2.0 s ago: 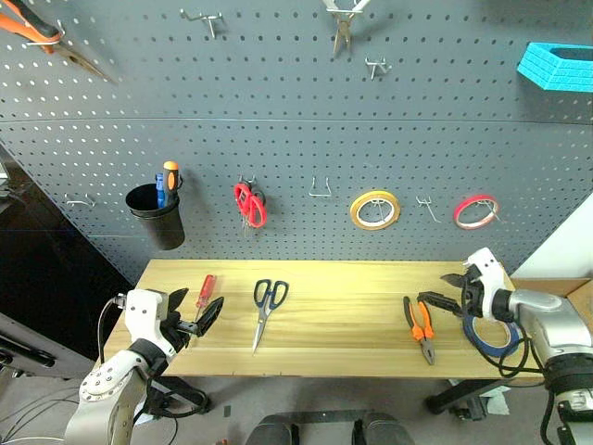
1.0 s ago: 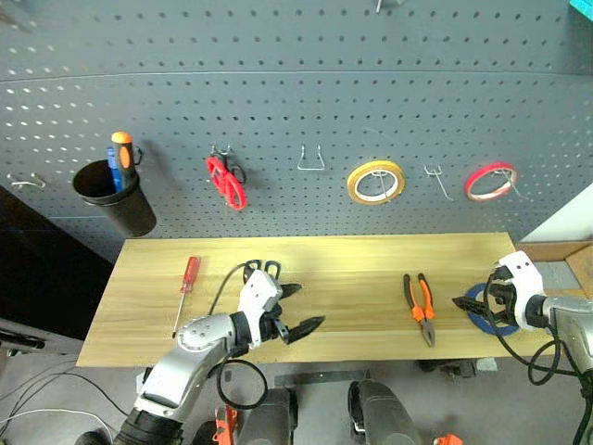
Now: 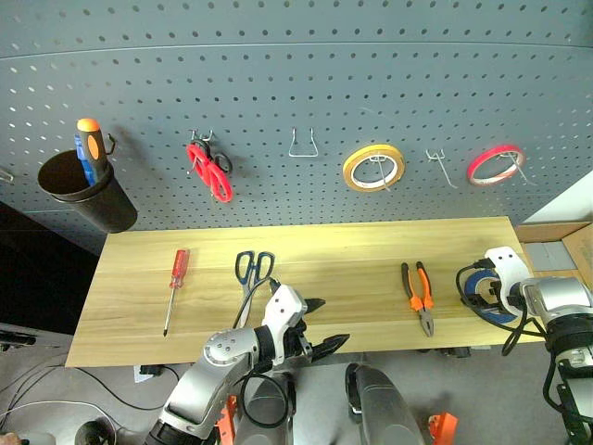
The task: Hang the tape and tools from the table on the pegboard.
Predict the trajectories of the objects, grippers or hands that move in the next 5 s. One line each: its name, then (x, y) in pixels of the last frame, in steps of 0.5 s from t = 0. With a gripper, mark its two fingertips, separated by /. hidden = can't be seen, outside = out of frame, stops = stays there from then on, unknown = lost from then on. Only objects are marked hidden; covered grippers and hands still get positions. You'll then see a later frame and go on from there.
blue tape roll: (491, 296) (485, 296) (479, 296) (472, 246) (466, 197) (444, 183) (422, 177) (419, 172) (424, 173) (428, 179) (432, 180)
orange and black pliers: (419, 298) (419, 297) (420, 296) (406, 286) (405, 286) (405, 286) (405, 286) (410, 288) (413, 290) stops
blue-handled scissors: (251, 280) (251, 279) (252, 278) (239, 284) (237, 284) (237, 284) (237, 284) (243, 282) (247, 281) stops
red-handled screwdriver: (176, 286) (176, 285) (176, 284) (161, 294) (160, 296) (161, 295) (161, 295) (167, 291) (171, 288) (173, 285) (175, 284)
red-handled scissors: (209, 172) (209, 172) (209, 171) (185, 176) (183, 177) (183, 177) (183, 177) (194, 174) (201, 172) (205, 171) (208, 170)
left gripper: (325, 301)/(350, 336) (321, 290)/(345, 324) (318, 276)/(340, 312) (334, 247)/(357, 282) (323, 235)/(350, 269) (316, 237)/(344, 270) (312, 239)/(340, 272) (304, 242)/(333, 273) (291, 261)/(318, 293) (275, 286)/(302, 317) (268, 288)/(296, 318)
right gripper: (485, 291)/(469, 299) (476, 294)/(464, 301) (466, 298)/(460, 303) (460, 254)/(448, 261) (451, 207)/(437, 213) (430, 193)/(417, 200) (410, 186)/(397, 193) (415, 210)/(394, 222) (430, 254)/(402, 267) (428, 274)/(402, 281) (426, 280)/(404, 287)

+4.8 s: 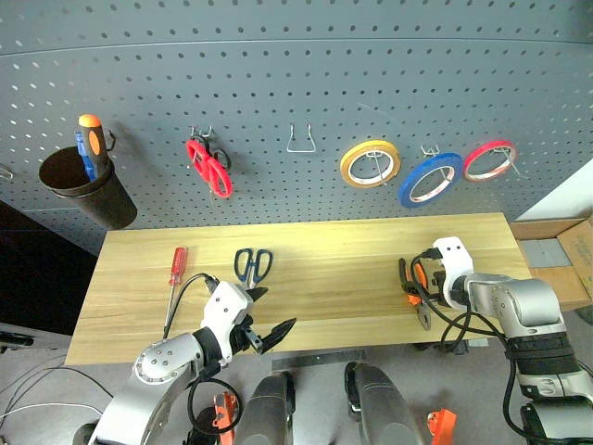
blue tape roll: (431, 180) (433, 180) (439, 180) (449, 181) hidden (454, 180) (452, 180) (450, 180) (448, 181) (447, 183) (442, 184)
orange and black pliers: (416, 292) (417, 292) (396, 265) (343, 201) (304, 121) (299, 66) (300, 75) (301, 80) (303, 76) (303, 83) (296, 127)
red-handled scissors: (208, 170) (208, 170) (211, 169) (219, 166) (226, 163) stops
left gripper: (269, 288)/(296, 319) (267, 288)/(296, 318) (260, 272)/(292, 300) (245, 232)/(283, 256) (236, 205)/(281, 230) (241, 195)/(289, 222) (244, 197)/(293, 224) (243, 200)/(291, 228) (243, 202)/(290, 230) stops
right gripper: (427, 278)/(402, 286) (425, 283)/(407, 290) (403, 263)/(388, 273) (353, 206)/(337, 225) (319, 128)/(297, 156) (316, 71)/(286, 98) (318, 79)/(287, 104) (321, 85)/(287, 108) (322, 82)/(288, 103) (322, 87)/(288, 108) (326, 124)/(286, 152)

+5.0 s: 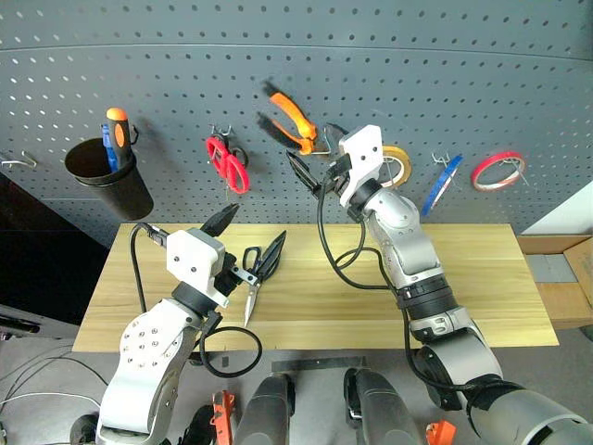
blue-handled scissors: (257, 278) (257, 279) (258, 279) (261, 278) (259, 278) (258, 267) (255, 238) (251, 218) (239, 199) (222, 183) (228, 189)
left gripper: (239, 204)/(286, 230) (230, 212)/(277, 235) (217, 226)/(263, 244) (205, 261)/(252, 271) (227, 281)/(261, 286) (246, 276)/(267, 279) (248, 253)/(261, 256) (246, 238)/(254, 242) (233, 223)/(243, 228) (221, 207)/(230, 211) (228, 210)/(235, 216)
right gripper: (326, 124)/(286, 152) (328, 134)/(291, 168) (331, 168)/(302, 209) (331, 238)/(312, 276) (330, 250)/(312, 284) (327, 246)/(309, 281) (323, 234)/(305, 268) (321, 218)/(304, 252) (319, 199)/(301, 233) (314, 181)/(294, 216) (312, 171)/(293, 207)

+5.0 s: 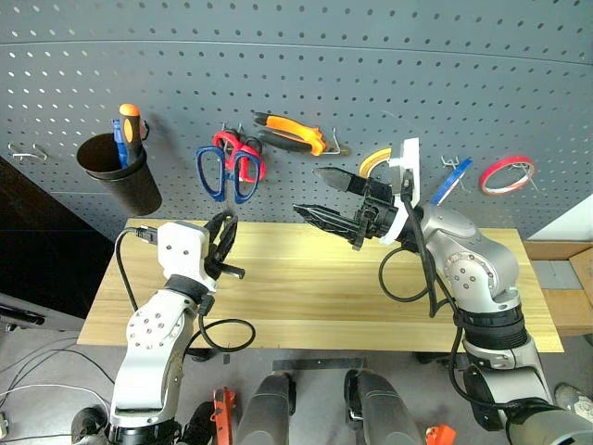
blue-handled scissors: (228, 189) (234, 186) (233, 177) (236, 177) (239, 178) (239, 177) (235, 178) (231, 179) (233, 178) (234, 180) (239, 179)
red-handled screwdriver: hidden hidden hidden hidden hidden (188, 275) (184, 276) (180, 277) (173, 256) (84, 130) (24, 71)
left gripper: (228, 210)/(235, 216) (235, 209)/(243, 214) (235, 201)/(243, 205) (210, 219)/(223, 222) (184, 238)/(204, 240) (167, 248)/(193, 250) (170, 254)/(191, 256) (173, 259)/(190, 262) (170, 240)/(185, 242) (71, 116)/(99, 118) (10, 26)/(20, 22)
right gripper: (312, 171)/(293, 207) (314, 172)/(294, 208) (319, 162)/(294, 198) (314, 189)/(291, 224) (309, 216)/(288, 250) (305, 239)/(284, 272) (301, 233)/(282, 268) (297, 227)/(280, 265) (291, 219)/(277, 260) (283, 179)/(263, 221) (280, 129)/(252, 169)

